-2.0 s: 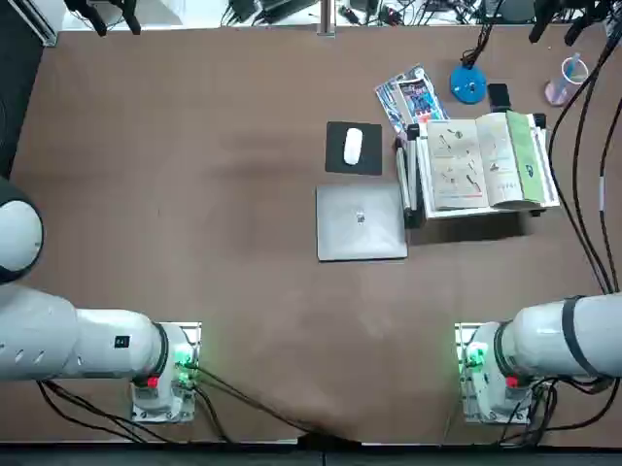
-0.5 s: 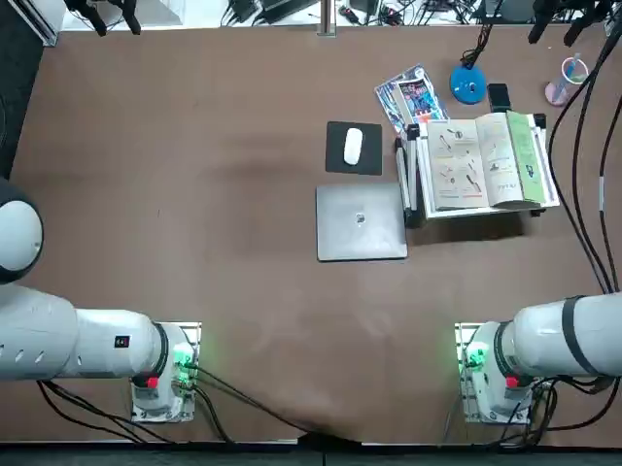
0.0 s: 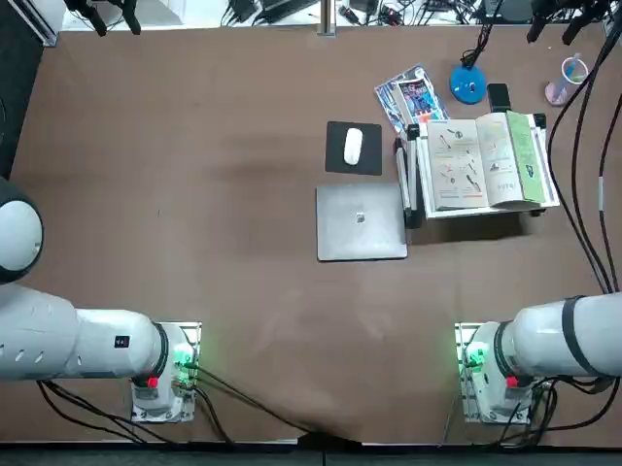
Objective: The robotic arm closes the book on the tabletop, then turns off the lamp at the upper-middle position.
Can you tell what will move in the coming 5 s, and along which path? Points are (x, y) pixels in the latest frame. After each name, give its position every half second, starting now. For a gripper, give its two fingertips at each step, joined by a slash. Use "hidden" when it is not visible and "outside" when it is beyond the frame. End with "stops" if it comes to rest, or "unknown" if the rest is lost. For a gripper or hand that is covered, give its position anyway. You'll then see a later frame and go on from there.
right gripper: (531, 41)/(566, 43) (520, 41)/(556, 43) (497, 37)/(533, 36) (481, 20)/(517, 19) (490, 14)/(526, 14) (533, 23)/(569, 26) (561, 49)/(589, 59) (562, 74)/(582, 89) (551, 98)/(561, 115) (541, 110)/(547, 129) (534, 116)/(539, 136)

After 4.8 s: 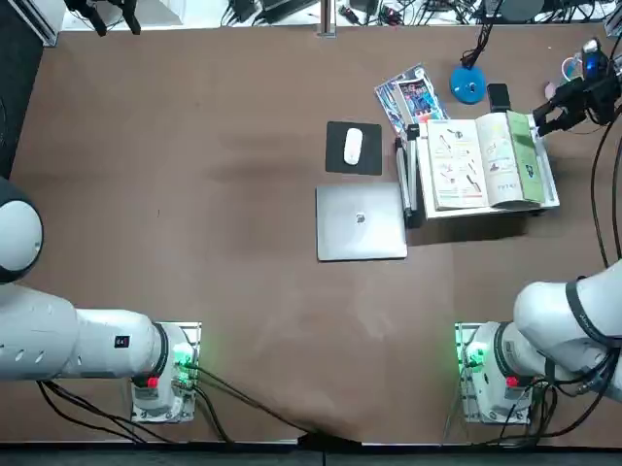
paperback book with colorful cover: (484, 162) (484, 162) (484, 162) (484, 162) (484, 162) (484, 162) (486, 160) (487, 158) (485, 156) (484, 154) (469, 158)
right gripper: (535, 115)/(539, 134) (534, 119)/(538, 139) (532, 124)/(537, 143) (528, 128)/(534, 145) (524, 128)/(534, 143) (522, 126)/(536, 141) (523, 122)/(538, 139) (526, 114)/(541, 132) (517, 105)/(536, 124) (507, 95)/(530, 116) (484, 100)/(500, 122)

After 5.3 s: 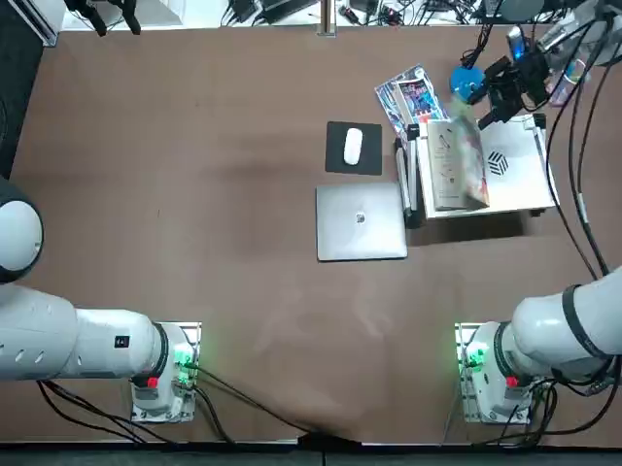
right gripper: (468, 103)/(480, 126) (450, 99)/(463, 123) (435, 102)/(451, 126) (429, 105)/(449, 125) (436, 111)/(461, 123) (436, 129)/(458, 133) (437, 142)/(447, 145) (439, 134)/(445, 137) (445, 116)/(451, 118) (455, 95)/(461, 98) (466, 75)/(472, 78)

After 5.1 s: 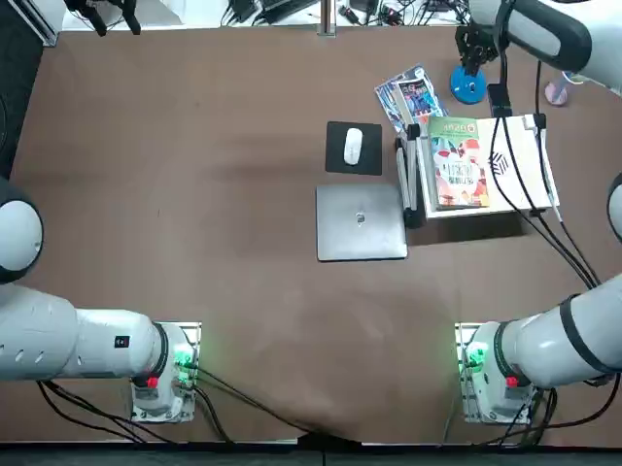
right gripper: (467, 72)/(473, 75) (464, 66)/(469, 69) (461, 64)/(466, 67) (462, 66)/(468, 68) (464, 69)/(470, 71) (466, 73)/(471, 75) (466, 77)/(471, 79) (466, 81)/(472, 83) stops

